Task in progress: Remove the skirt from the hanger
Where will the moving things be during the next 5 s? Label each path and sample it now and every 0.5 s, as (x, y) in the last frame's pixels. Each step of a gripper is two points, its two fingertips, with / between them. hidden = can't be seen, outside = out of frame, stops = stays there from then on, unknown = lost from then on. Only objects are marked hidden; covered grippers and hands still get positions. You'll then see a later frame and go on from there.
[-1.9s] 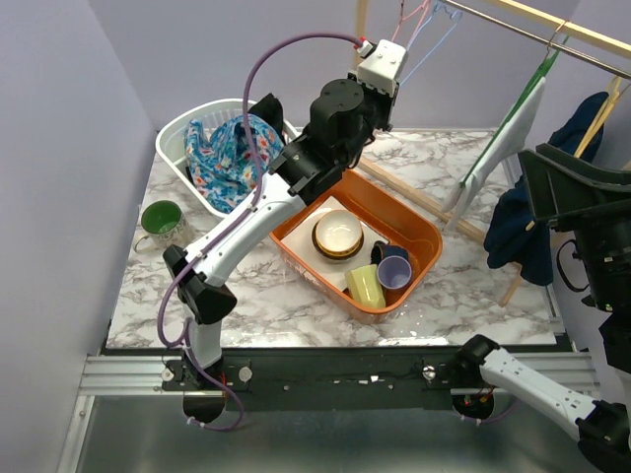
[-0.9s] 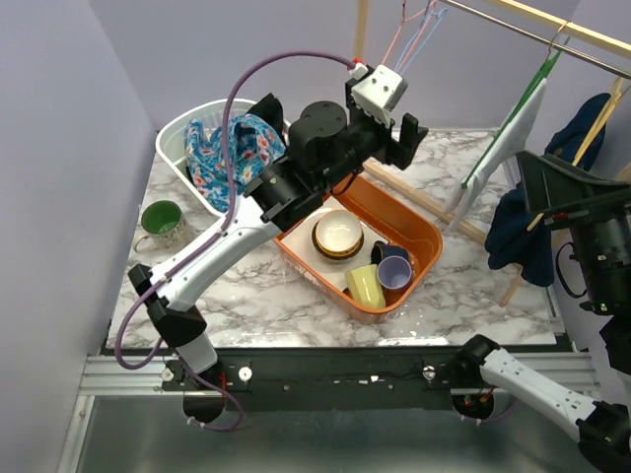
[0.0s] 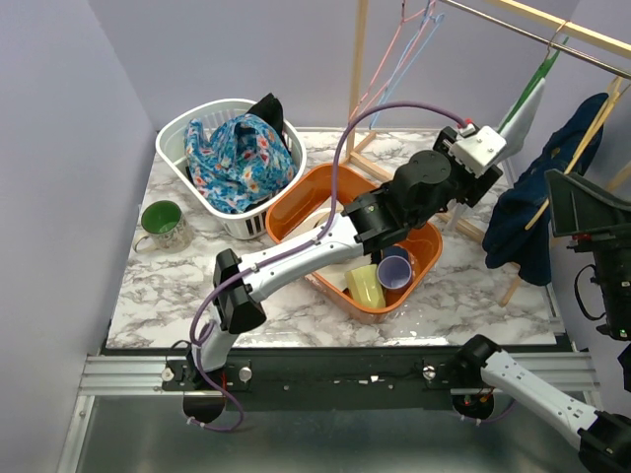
blue wire hanger: (408, 61) (422, 64) (422, 64) (411, 62) (419, 63) (409, 61) (410, 61) (419, 63) (419, 63) (416, 63) (421, 62)
green plastic hanger: (517, 108) (517, 108) (518, 106) (512, 106) (499, 103) (473, 109) (453, 117) (440, 123) (438, 126) (445, 122) (460, 114)
white cloth skirt: (498, 149) (498, 149) (499, 147) (495, 144) (481, 143) (455, 153) (424, 172) (406, 182) (407, 186) (413, 176) (422, 162)
robot's left gripper: (463, 147)/(491, 169) (474, 146)/(489, 157) (482, 148)/(482, 148) (480, 140)/(480, 140) (471, 138)/(471, 138) (438, 142)/(438, 142) (399, 163)/(399, 163) (393, 175)/(393, 175) (389, 174)/(389, 174) (373, 164)/(402, 194) (353, 179)/(377, 212)
robot's right gripper: (553, 165)/(568, 169) (555, 167)/(569, 170) (554, 167)/(569, 170) (553, 166)/(568, 170) (543, 162)/(560, 166) (502, 130)/(528, 134) (469, 109)/(488, 115) (421, 109)/(435, 120) (420, 109)/(433, 121) (428, 114)/(429, 114) (466, 91)/(467, 91)

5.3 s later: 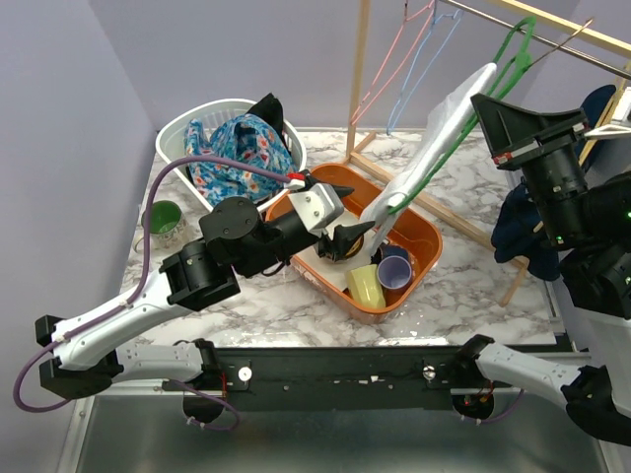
green plastic hanger: (471, 108) (462, 125) (455, 132) (457, 131) (458, 129) (458, 131) (458, 134) (472, 136) (508, 141) (523, 151) (502, 158)
white cloth skirt: (428, 158) (428, 172) (420, 175) (422, 177) (422, 178) (424, 179) (416, 181) (412, 172) (353, 157) (270, 140) (256, 121)
robot's left gripper: (354, 189)/(376, 223) (361, 192)/(382, 226) (368, 194)/(389, 227) (357, 198)/(378, 238) (364, 206)/(383, 245) (371, 200)/(389, 233) (383, 208)/(383, 208) (338, 177)/(338, 177) (283, 121)/(283, 121) (239, 56)/(239, 56) (210, 46)/(210, 46)
robot's right gripper: (479, 94)/(479, 94) (459, 110)/(459, 111) (465, 113)/(465, 114) (469, 110)/(469, 111) (469, 110)/(469, 111) (474, 109)/(474, 110) (464, 117)/(464, 118) (486, 126)/(486, 126) (517, 134)/(517, 134) (535, 144)/(535, 145) (510, 154)/(510, 154)

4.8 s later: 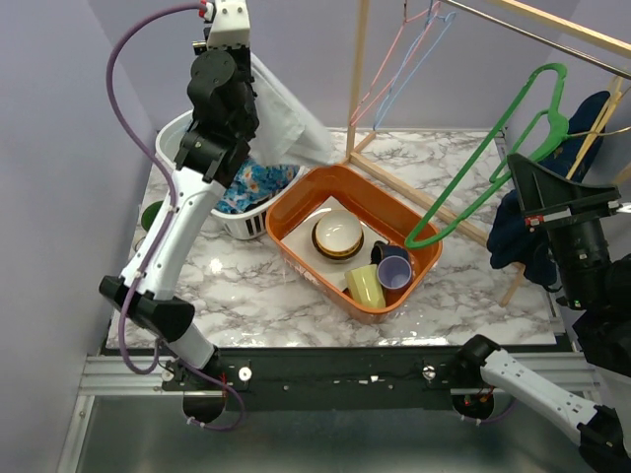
green plastic hanger: (503, 158) (501, 160) (481, 160) (462, 161) (426, 170) (430, 166) (432, 165) (444, 154) (443, 130) (438, 80) (451, 73)
white cloth skirt: (279, 120) (223, 122) (226, 139) (230, 156) (231, 162) (225, 160) stops
robot's left gripper: (217, 40)/(217, 40) (182, 63)/(182, 63) (226, 130)/(227, 130) (224, 134)/(254, 123) (260, 105)/(295, 108) (350, 165)/(373, 188) (382, 182)/(403, 208) (403, 194)/(403, 194) (408, 164)/(408, 164) (408, 111)/(408, 111) (424, 114)/(424, 114)
robot's right gripper: (513, 151)/(513, 151) (508, 155)/(508, 155) (485, 150)/(485, 150) (470, 152)/(470, 153) (428, 159)/(429, 159) (428, 153)/(429, 154) (428, 150)/(429, 151) (437, 149)/(446, 156) (501, 164)/(513, 176) (499, 170)/(510, 180) (497, 171)/(510, 181)

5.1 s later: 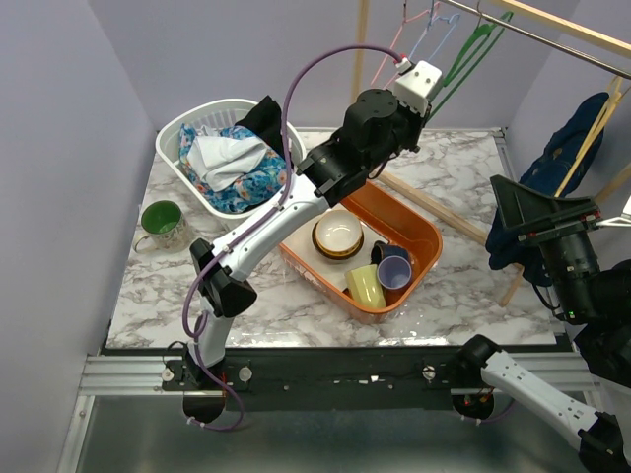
green plastic hanger: (456, 75) (466, 79) (467, 87) (465, 92) (467, 92) (464, 90) (462, 90) (462, 89) (463, 90) (466, 92) (470, 93)
yellow plastic hanger: (579, 151) (579, 151) (579, 151) (579, 151) (580, 151) (578, 149) (572, 144) (563, 139) (560, 135) (555, 130) (543, 152)
dark blue denim skirt: (540, 197) (540, 197) (540, 197) (540, 197) (540, 197) (537, 196) (530, 193) (519, 184) (516, 184) (503, 181) (492, 198)
robot's left gripper: (427, 112)/(427, 112) (435, 115)/(435, 115) (408, 120)/(442, 141) (361, 120)/(401, 144) (359, 168)/(392, 196) (360, 174)/(393, 207) (354, 180)/(387, 212) (351, 178)/(384, 211) (349, 176)/(383, 209) (351, 173)/(386, 205) (357, 171)/(391, 204)
robot's right gripper: (496, 172)/(509, 181) (495, 171)/(508, 180) (505, 159)/(519, 169) (549, 123)/(584, 147) (578, 112)/(622, 143) (552, 126)/(584, 148) (559, 117)/(582, 133) (561, 114)/(576, 126) (578, 113)/(578, 113) (575, 110)/(575, 110) (567, 130)/(567, 130)

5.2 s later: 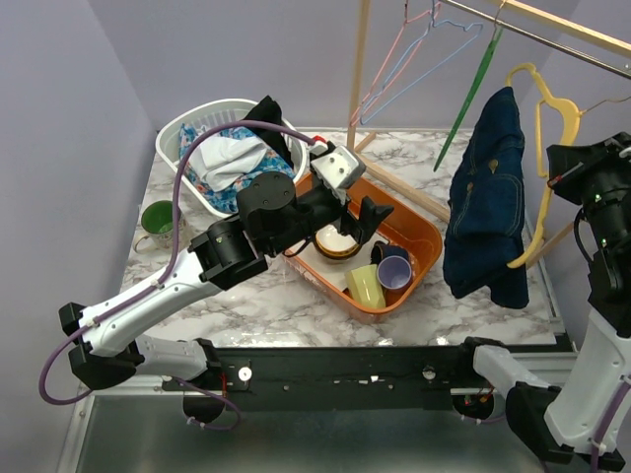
yellow plastic hanger: (538, 161) (515, 203) (509, 213) (514, 209) (515, 207) (519, 203) (527, 197) (536, 195) (540, 195) (540, 194) (535, 193)
dark blue denim skirt: (487, 205) (467, 238) (456, 246) (462, 241) (459, 239) (457, 236) (443, 214) (407, 200) (321, 184) (250, 140) (236, 119)
robot's left gripper: (361, 172)/(394, 206) (401, 210)/(417, 254) (441, 247)/(441, 300) (455, 265)/(459, 306) (453, 275)/(453, 275) (436, 237)/(436, 237) (392, 184)/(392, 184) (320, 111)/(320, 111) (271, 70)/(271, 70) (218, 10)/(218, 10) (179, 3)/(179, 3)
robot's right gripper: (557, 144)/(557, 144) (531, 194)/(531, 194) (527, 207)/(527, 207) (532, 205)/(532, 205) (531, 206)/(531, 206) (545, 204)/(545, 204) (551, 200)/(551, 200) (560, 200)/(560, 200) (563, 203)/(563, 203) (562, 204)/(562, 204) (556, 203)/(556, 203)

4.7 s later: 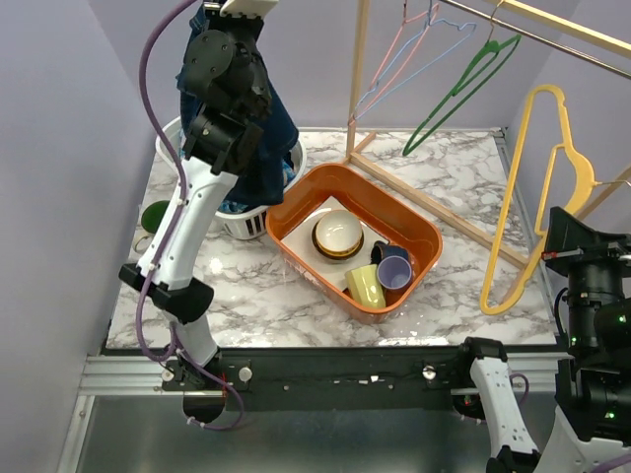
yellow plastic hanger: (539, 194) (532, 193) (532, 189) (530, 191) (523, 195) (531, 179) (550, 138) (560, 112) (553, 127) (569, 141) (556, 138)
dark blue denim skirt: (238, 120) (235, 118) (252, 148) (252, 153) (246, 154) stops
robot's left gripper: outside (176, 14)/(176, 14) (202, 112)/(202, 112) (215, 149)/(222, 145) (203, 153)/(232, 136) (255, 123)/(296, 120) (264, 176)/(304, 187) (263, 183)/(301, 197) (262, 183)/(301, 198) (260, 183)/(300, 197) (270, 174)/(309, 188)
robot's right gripper: (562, 204)/(562, 204) (554, 203)/(554, 203) (554, 201)/(554, 201) (551, 199)/(551, 199) (543, 199)/(543, 199) (552, 178)/(552, 178) (568, 135)/(568, 135) (579, 100)/(579, 100) (569, 113)/(569, 113) (551, 110)/(587, 133) (522, 160)/(564, 176)

